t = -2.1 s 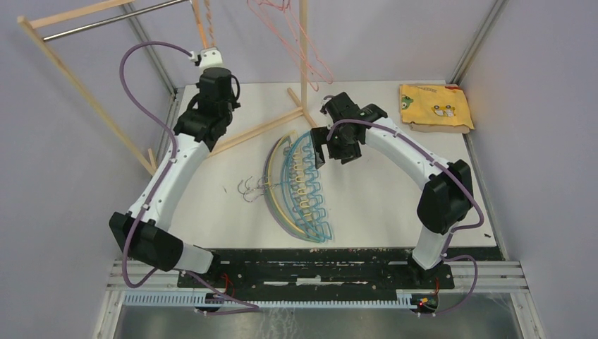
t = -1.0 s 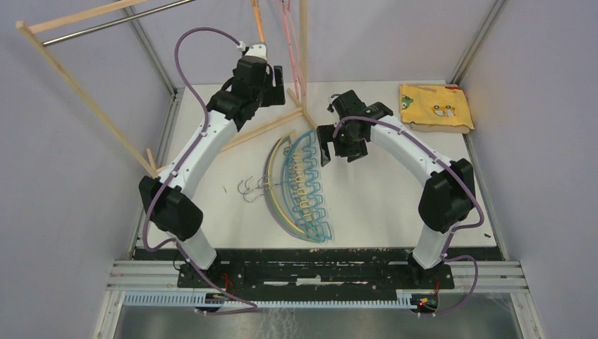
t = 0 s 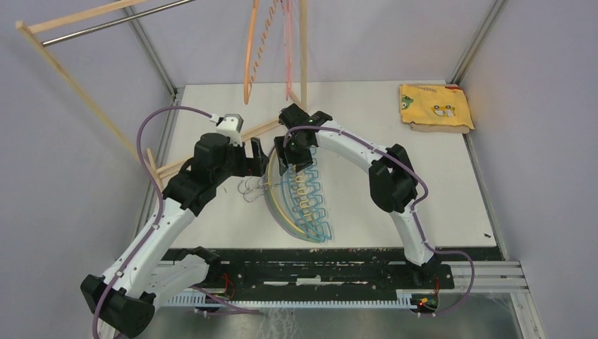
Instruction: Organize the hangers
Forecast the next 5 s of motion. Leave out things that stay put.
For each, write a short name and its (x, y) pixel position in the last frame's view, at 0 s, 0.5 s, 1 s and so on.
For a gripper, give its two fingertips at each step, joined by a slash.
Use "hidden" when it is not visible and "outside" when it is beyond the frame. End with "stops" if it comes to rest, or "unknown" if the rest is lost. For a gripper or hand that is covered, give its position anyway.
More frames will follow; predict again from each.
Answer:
pink wire hanger: (288, 43) (279, 43) stops
blue plastic hanger: (305, 186) (304, 187) (298, 184) (281, 164) (268, 153) (252, 141) (223, 106) (195, 71) (199, 59) (203, 49) (206, 37)
robot's left gripper: (242, 156)/(268, 159) (238, 164)/(264, 167) (237, 169)/(262, 173) (241, 172)/(264, 178) (244, 183)/(264, 187) (245, 187)/(246, 187) (213, 172)/(214, 172) (206, 126)/(207, 125) (201, 109)/(202, 109) (205, 100)/(205, 100) (206, 91)/(207, 91)
robot's right gripper: (281, 173)/(296, 171) (283, 179)/(289, 179) (284, 176)/(284, 176) (264, 133)/(264, 133) (253, 120)/(253, 120) (260, 123)/(271, 139) (306, 138)/(326, 149) (319, 145)/(340, 154) (325, 142)/(346, 151) stops

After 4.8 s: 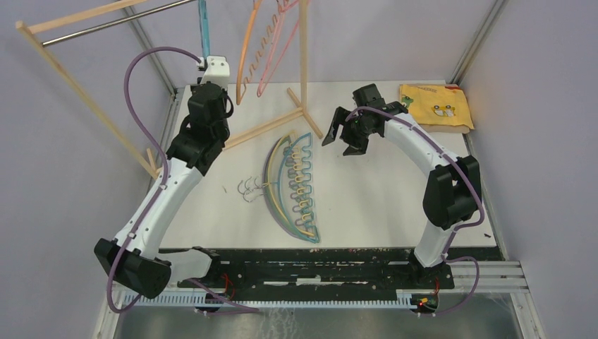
orange plastic hanger: (257, 45) (259, 45) (261, 44) (265, 44) (271, 44) (280, 44) (280, 42) (279, 39) (277, 36) (275, 34) (274, 32)
pink wire hanger: (283, 42) (282, 42) (283, 42) (284, 42) (289, 42) (295, 41) (296, 40) (296, 40) (296, 38) stops
pink wire hanger: (277, 42) (277, 42) (277, 42) (279, 42) (286, 43) (290, 42) (290, 41) (290, 41) (289, 39) stops
blue plastic hanger: (205, 41) (216, 33) (236, 31) (248, 33) (250, 43) (262, 48) (263, 45) (263, 41) (260, 38) (258, 35) (256, 32)
blue plastic hanger: (297, 186) (297, 186) (297, 186) (297, 186) (297, 186) (297, 186) (297, 186) (297, 186) (292, 177) (283, 159) (270, 137)
robot's left gripper: (205, 93)/(205, 93) (214, 87)/(214, 87) (237, 85)/(238, 85) (240, 80)/(251, 82) (232, 89)/(261, 95) (241, 141)/(266, 149) (241, 165)/(264, 171) (240, 169)/(263, 175) (243, 170)/(265, 176) (245, 167)/(266, 173) (246, 165)/(268, 171)
robot's right gripper: (324, 144)/(343, 153) (325, 142)/(344, 152) (327, 143)/(345, 154) (326, 145)/(345, 156) (327, 147)/(347, 158) (297, 160)/(319, 163) (275, 177)/(291, 179) (272, 178)/(280, 179) (273, 176)/(282, 178) (278, 163)/(278, 163) (262, 107)/(262, 107)

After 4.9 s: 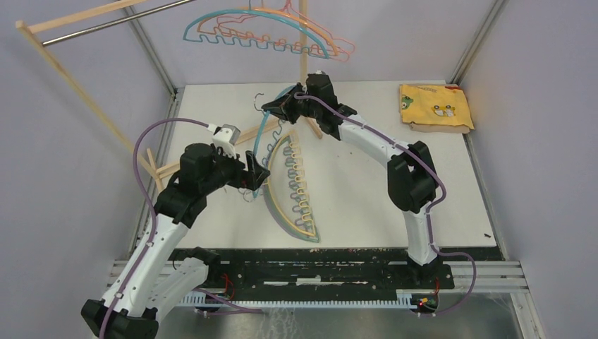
orange plastic hanger: (274, 32) (276, 32) (278, 33) (278, 34) (278, 35) (279, 37) (281, 38) (283, 41) (279, 43) stops
blue plastic hanger: (256, 32) (259, 33) (260, 35) (262, 36) (264, 37) (265, 40) (266, 41) (266, 46) stops
blue plastic hanger: (271, 138) (260, 133) (240, 130) (190, 87) (166, 59) (176, 48) (205, 36) (237, 31) (248, 39) (253, 47) (255, 48)
robot's left gripper: (246, 165)/(269, 171) (246, 171)/(266, 174) (237, 173)/(238, 173) (194, 140)/(195, 140) (198, 118)/(199, 117) (204, 106)/(205, 105) (225, 98)/(225, 98) (250, 88)/(251, 88) (250, 92)/(264, 90) (249, 123)/(276, 125) (248, 160)/(270, 161)
robot's right gripper: (264, 109)/(264, 109) (257, 102)/(257, 102) (270, 115)/(279, 133) (306, 159)/(326, 168) (314, 168)/(335, 175) (315, 168)/(337, 174) (320, 167)/(341, 175) (322, 167)/(342, 175) (323, 167)/(345, 175) (321, 165)/(343, 171) (274, 171)/(296, 172)

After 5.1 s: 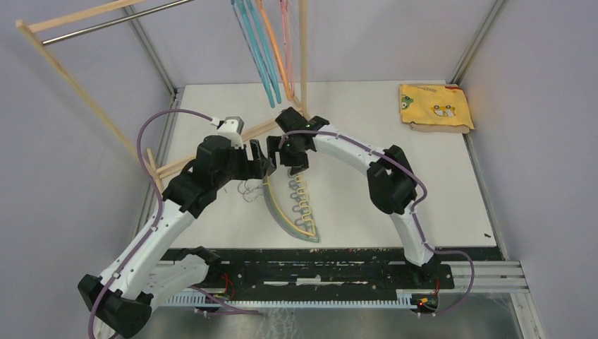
yellow plastic hanger: (289, 184) (287, 178) (285, 170) (280, 157) (262, 149) (256, 146) (226, 99) (201, 52) (198, 41) (207, 33) (229, 41)
robot's left gripper: (246, 161)/(268, 161) (238, 165)/(260, 164) (237, 167)/(258, 167) (241, 172)/(261, 173) (249, 173)/(268, 174) (253, 182)/(253, 182) (212, 150)/(212, 150) (220, 115)/(221, 115) (217, 95)/(218, 95) (224, 92)/(225, 91) (241, 89)/(242, 89)
robot's right gripper: (270, 173)/(290, 173) (262, 175)/(272, 176) (267, 173)/(267, 173) (270, 128)/(270, 128) (254, 116)/(254, 116) (258, 104)/(264, 125) (305, 160)/(327, 169) (321, 173)/(346, 175) (324, 172)/(348, 173) (328, 176)/(352, 177) (328, 176)/(352, 178)

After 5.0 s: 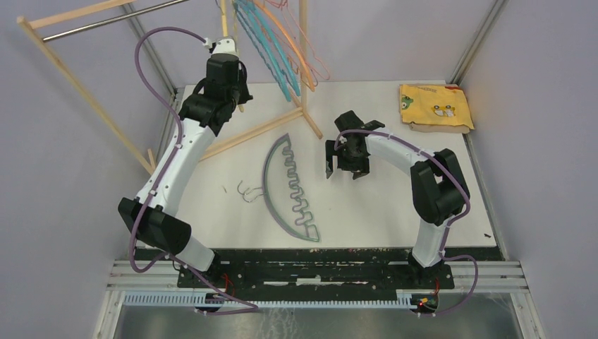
orange plastic hanger: (285, 42) (276, 43) (273, 44) (279, 45) (280, 45) (278, 45) (275, 45) (272, 44) (271, 43) stops
pink wire hanger: (297, 40) (289, 41) (285, 41) (291, 41) (296, 41) (296, 42) (290, 42) (287, 41) stops
blue plastic hanger: (271, 44) (267, 45) (267, 46) (268, 46) (270, 46) (266, 47) (266, 47) (265, 47) (264, 46) (262, 44) (257, 44)
yellow plastic hanger: (231, 42) (238, 47) (240, 50) (239, 51) (241, 51) (238, 51) (238, 51) (239, 51) (242, 50) (245, 48) (238, 49)
green plastic hanger: (287, 189) (287, 189) (287, 189) (287, 189) (287, 189) (287, 189) (287, 189) (287, 189) (283, 179) (275, 164) (270, 158)
purple plastic hanger: (285, 188) (285, 188) (285, 188) (285, 188) (285, 188) (285, 188) (285, 188) (286, 188) (282, 178) (275, 164) (275, 162)
robot's left gripper: (243, 89)/(244, 89) (245, 103)/(271, 102) (243, 134)/(268, 135) (232, 156)/(258, 156) (233, 147)/(260, 145) (231, 138)/(258, 136) (234, 145)/(260, 146) (233, 156)/(259, 157) (239, 163)/(264, 165) (241, 166)/(266, 169) (245, 180)/(268, 183)
robot's right gripper: (328, 176)/(352, 178) (329, 174)/(353, 176) (310, 175)/(334, 174) (274, 177)/(294, 174) (267, 178)/(287, 176) (262, 172)/(282, 170) (261, 177)/(276, 176) (264, 177)/(265, 177) (282, 146)/(282, 146) (277, 129)/(277, 129) (274, 123)/(274, 123)

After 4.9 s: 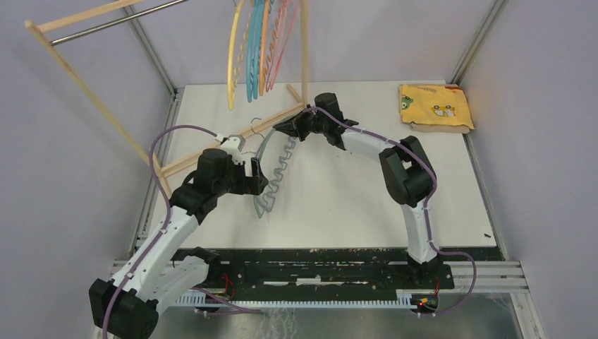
yellow plastic hanger: (237, 49) (240, 49) (239, 49) (239, 49) (239, 49) (239, 49) (239, 49) (245, 49) (251, 49) stops
green plastic hanger: (272, 162) (264, 143) (241, 141) (203, 90) (195, 55) (202, 44) (203, 36) (218, 42) (234, 49) (244, 52) (241, 52)
robot's left gripper: (243, 178)/(267, 181) (256, 185)/(265, 187) (242, 183)/(243, 183) (206, 147)/(207, 146) (212, 115)/(213, 115) (216, 104)/(216, 104) (218, 97)/(219, 97) (237, 95)/(238, 95) (240, 108)/(264, 110) (238, 137)/(261, 140) (225, 162)/(249, 161)
robot's right gripper: (276, 128)/(276, 128) (269, 108)/(269, 108) (274, 113)/(280, 136) (289, 139)/(304, 156) (299, 152)/(319, 163) (303, 149)/(322, 161) (306, 147)/(325, 159) (309, 149)/(327, 162) (311, 149)/(331, 160) (301, 156)/(322, 163) (251, 176)/(267, 175)

